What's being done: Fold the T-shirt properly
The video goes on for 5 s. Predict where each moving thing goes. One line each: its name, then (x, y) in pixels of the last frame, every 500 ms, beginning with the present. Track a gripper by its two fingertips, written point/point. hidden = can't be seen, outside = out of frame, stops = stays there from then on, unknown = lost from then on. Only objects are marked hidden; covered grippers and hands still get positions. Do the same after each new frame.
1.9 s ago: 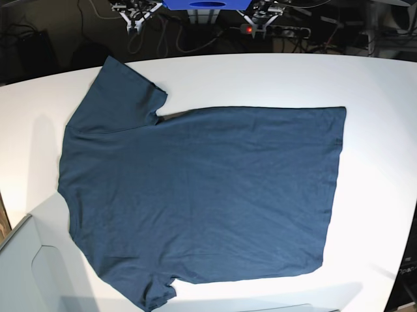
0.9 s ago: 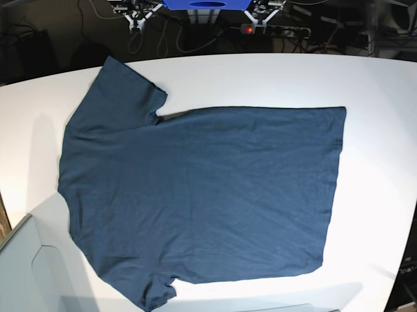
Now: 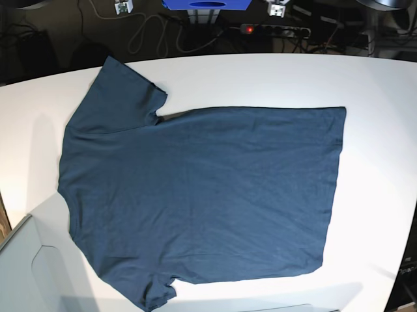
robot's left gripper: (273, 3)/(273, 3) (287, 17)/(287, 17) (307, 46)/(299, 45) (353, 81)/(346, 83) (368, 97)/(352, 104) (361, 105)/(346, 112) (353, 107)/(341, 112) (347, 108)/(346, 109) (347, 106)/(346, 107) (351, 104)/(350, 104) (351, 100)/(350, 101)
robot's right gripper: outside (121, 16)/(120, 16) (127, 39)/(107, 44) (130, 53)/(107, 59) (129, 60)/(106, 66) (129, 61)/(106, 66) (129, 61)/(106, 66) (118, 65)/(94, 70) (111, 91)/(84, 95) (110, 88)/(86, 92) (105, 91)/(92, 93)

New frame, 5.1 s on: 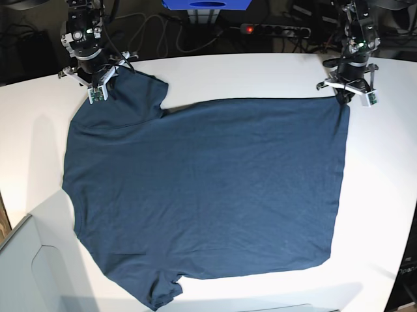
dark blue T-shirt: (196, 184) (196, 183) (199, 167) (200, 163) (201, 170) (202, 180) (204, 190) stops
robot's left gripper: (350, 99)/(349, 99) (352, 100)/(351, 100) (359, 87)/(358, 87) (366, 77)/(365, 78) (372, 103)/(371, 103) (378, 125)/(377, 126) (375, 133)/(374, 133) (371, 134)/(370, 135) (374, 142)/(373, 143) (375, 151)/(374, 152) (374, 157)/(373, 158)
robot's right gripper: (102, 91)/(95, 92) (95, 97)/(94, 97) (79, 84)/(78, 84) (77, 84)/(76, 84) (69, 127)/(68, 127) (78, 167)/(77, 167) (87, 188)/(85, 188) (105, 194)/(104, 194) (107, 205)/(106, 206) (107, 201)/(106, 201) (105, 198)/(104, 199)

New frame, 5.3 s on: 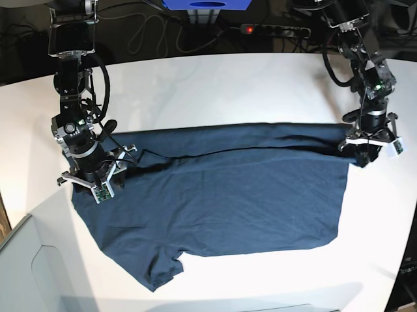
dark blue T-shirt: (203, 194) (203, 194) (203, 194) (203, 194) (203, 193) (203, 191) (201, 189) (201, 187) (201, 186) (200, 183) (198, 184)
robot's left gripper: (378, 158)/(370, 163) (377, 140)/(362, 149) (367, 127)/(353, 137) (360, 132)/(358, 133) (359, 131)/(358, 132) (360, 130)/(359, 130) (362, 132)/(362, 133) (361, 128)/(360, 129) (361, 128)/(361, 129) (361, 128)/(361, 129) (367, 135)/(366, 135)
robot's right gripper: (113, 195)/(96, 201) (107, 185)/(79, 194) (110, 164)/(82, 173) (77, 159)/(51, 163) (76, 151)/(58, 154) (71, 150)/(70, 150) (63, 155)/(61, 155) (75, 141)/(53, 148) (79, 141)/(52, 148) (71, 144)/(68, 145) (55, 148)/(53, 149)

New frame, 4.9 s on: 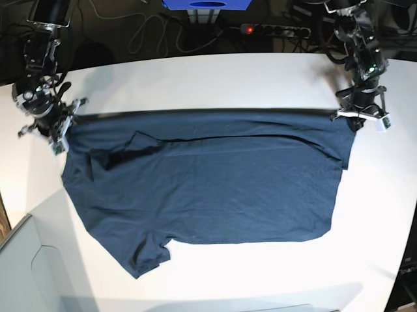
dark blue T-shirt: (198, 181) (195, 197) (197, 185) (196, 180) (195, 166) (193, 145) (191, 136) stops
robot's left gripper: (364, 129)/(363, 130) (379, 158)/(378, 158) (371, 142)/(370, 142) (365, 132)/(365, 132) (358, 103)/(357, 103) (358, 85)/(357, 86) (357, 79)/(356, 79) (357, 71)/(355, 72) (371, 83)/(353, 89) (384, 155)/(368, 163) (357, 178)/(338, 188)
robot's right gripper: (60, 141)/(58, 142) (42, 180)/(40, 181) (49, 169)/(46, 170) (51, 153)/(49, 154) (51, 125)/(48, 126) (52, 101)/(50, 102) (53, 88)/(51, 90) (57, 87)/(41, 94) (48, 103)/(31, 110) (49, 113)/(33, 120) (52, 114)/(35, 121)

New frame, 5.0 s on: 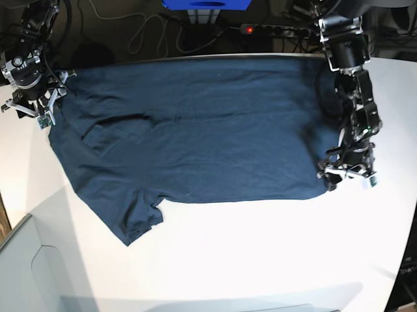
dark blue T-shirt: (191, 135) (191, 135) (191, 135) (191, 135) (191, 135) (192, 135) (193, 128) (191, 115) (190, 109) stops
robot's left gripper: (357, 178)/(338, 188) (340, 185)/(320, 194) (330, 187)/(329, 188) (329, 186)/(328, 186) (329, 184)/(327, 184) (330, 191)/(329, 191) (330, 189)/(329, 189) (340, 159)/(338, 159) (338, 137)/(331, 139) (368, 141)/(350, 148) (343, 146)/(326, 151)
robot's right gripper: (52, 114)/(35, 121) (50, 116)/(34, 122) (43, 161)/(26, 166) (74, 202)/(60, 205) (87, 204)/(73, 206) (83, 202)/(82, 202) (62, 191)/(61, 192) (60, 166)/(59, 166) (63, 157)/(60, 158) (70, 155)/(56, 158) (71, 154)/(57, 157)

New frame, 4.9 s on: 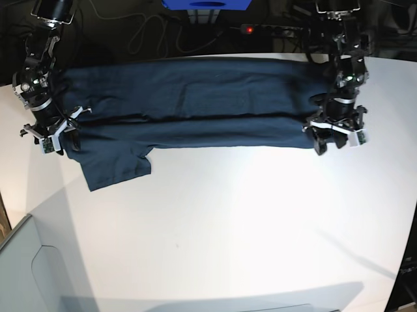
robot's left gripper: (347, 147)/(330, 153) (338, 146)/(331, 148) (335, 145)/(335, 145) (308, 115)/(308, 115) (325, 118)/(309, 119) (330, 115)/(316, 119) (313, 114)/(308, 115) (327, 120)/(326, 121) (344, 133)/(343, 133) (346, 139)/(345, 139) (346, 138)/(345, 139)
robot's right gripper: (71, 154)/(57, 157) (71, 154)/(57, 157) (71, 154)/(57, 157) (71, 154)/(58, 157) (74, 153)/(60, 157) (74, 154)/(60, 157) (74, 154)/(60, 157) (73, 155)/(60, 158) (72, 164)/(57, 167) (73, 176)/(58, 179) (104, 171)/(80, 180)

